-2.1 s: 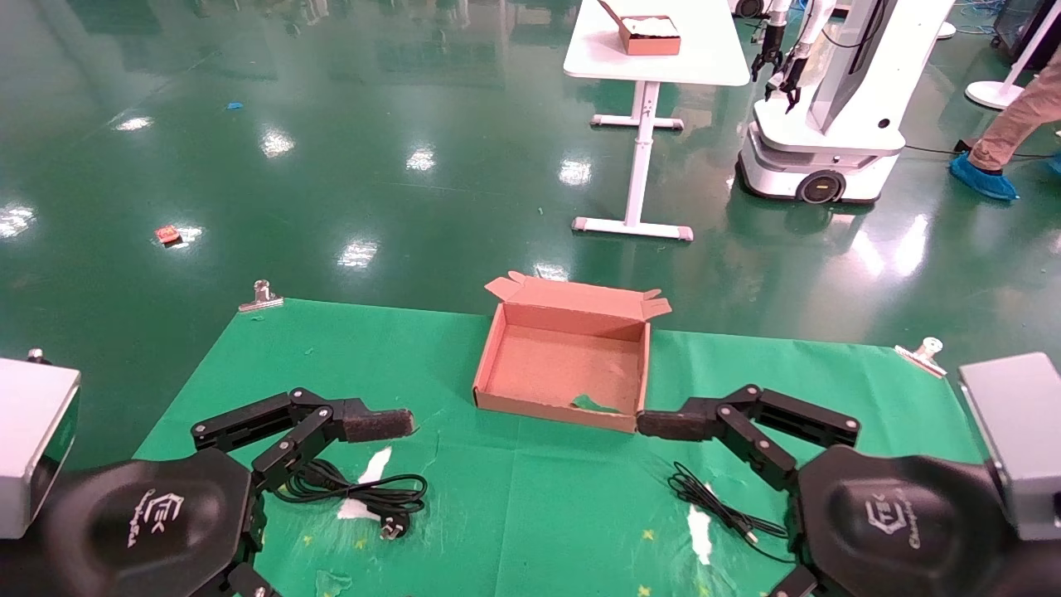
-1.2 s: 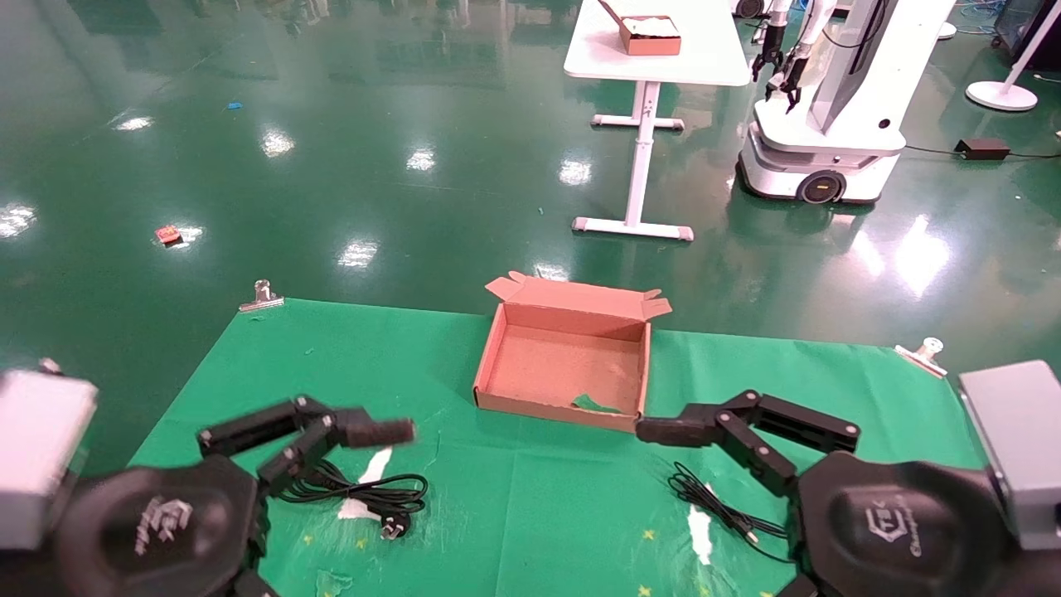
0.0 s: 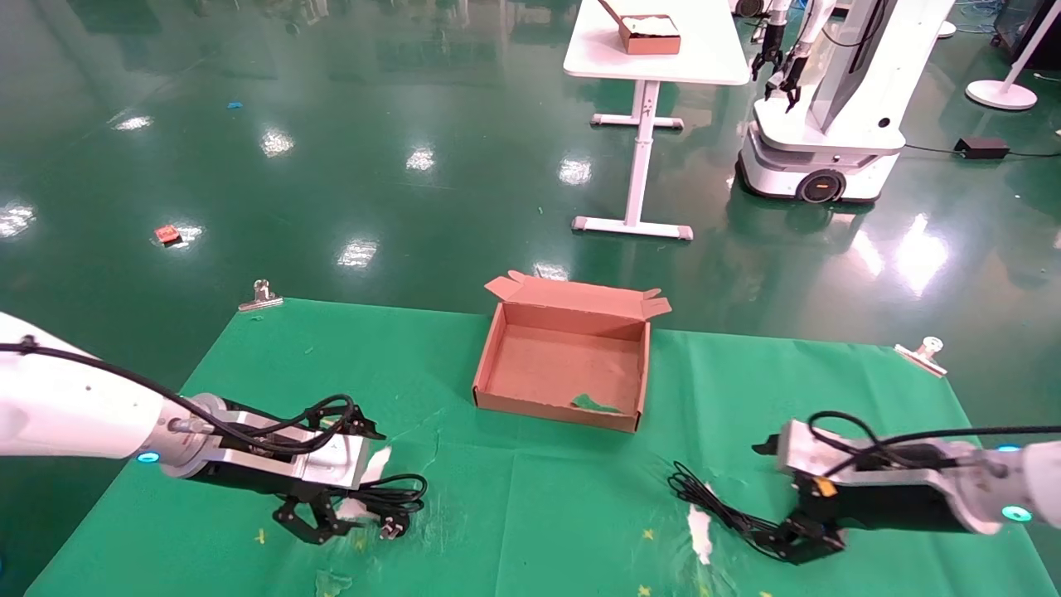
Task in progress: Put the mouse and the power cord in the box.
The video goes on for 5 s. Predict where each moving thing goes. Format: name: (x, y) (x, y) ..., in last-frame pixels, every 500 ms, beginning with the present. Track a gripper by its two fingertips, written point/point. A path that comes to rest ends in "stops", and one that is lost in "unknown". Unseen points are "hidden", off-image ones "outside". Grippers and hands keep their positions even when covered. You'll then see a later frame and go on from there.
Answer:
black bundled power cord: (351, 493) (351, 493) (352, 493) (352, 493) (354, 492) (358, 489) (392, 331) (452, 154) (454, 162) (433, 237) (492, 274)
black wired mouse: (773, 521) (773, 521) (773, 520) (773, 519) (773, 517) (773, 516) (745, 404) (648, 302) (578, 336) (572, 364) (580, 371)
robot's left gripper: (364, 520)/(384, 453) (348, 520)/(370, 458) (346, 515)/(367, 454) (351, 511)/(368, 459) (358, 501)/(368, 471) (363, 482)/(366, 472) (391, 334)/(391, 326) (468, 146)/(464, 137) (449, 186)/(447, 177) (434, 237)/(433, 228) (504, 273)/(504, 264)
robot's right gripper: (741, 512)/(752, 448) (730, 522)/(740, 460) (731, 526)/(740, 466) (729, 520)/(736, 470) (727, 506)/(730, 483) (726, 487)/(727, 480) (736, 352)/(737, 348) (628, 233)/(629, 229) (583, 310)/(583, 306) (572, 337)/(573, 333) (654, 247)/(658, 229)

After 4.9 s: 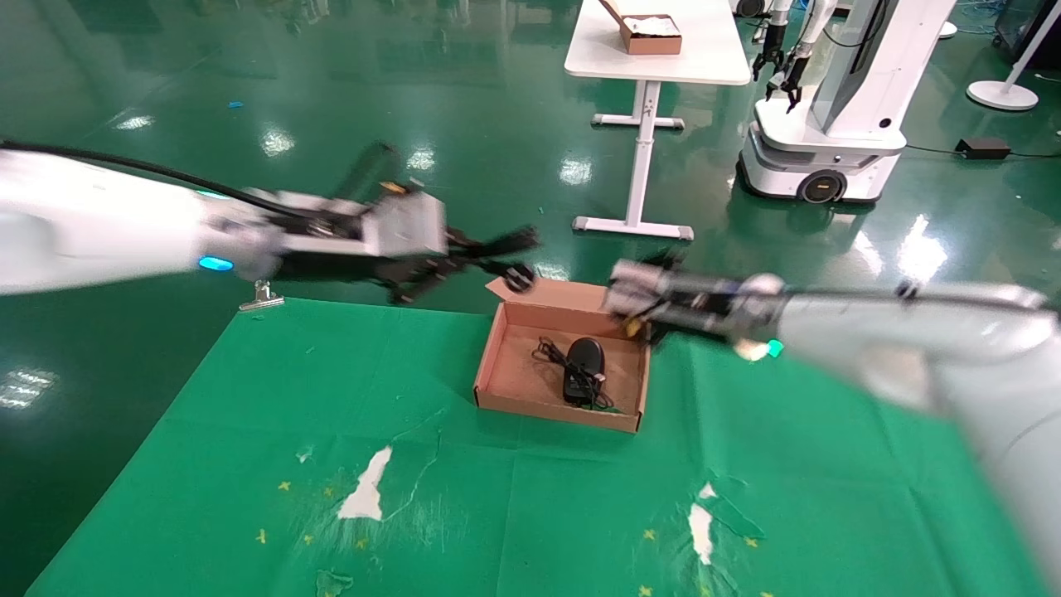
black bundled power cord: (469, 264) (584, 313) (562, 295) (560, 385) stops
robot's left gripper: (484, 263)/(483, 254) (564, 298)/(562, 290) (562, 290)/(558, 281) (561, 313)/(549, 291) (543, 344)/(515, 297) (500, 391)/(469, 318) (435, 508)/(419, 392) outside/(396, 455) outside/(397, 448) stops
robot's right gripper: (627, 274)/(630, 262) (744, 177)/(751, 131) (750, 205)/(756, 132) (719, 224)/(736, 145) (679, 267)/(706, 187) (656, 333)/(686, 247) (646, 465)/(665, 352) outside/(654, 448) (647, 580)/(655, 434) (647, 570)/(656, 428) (647, 568)/(656, 426)

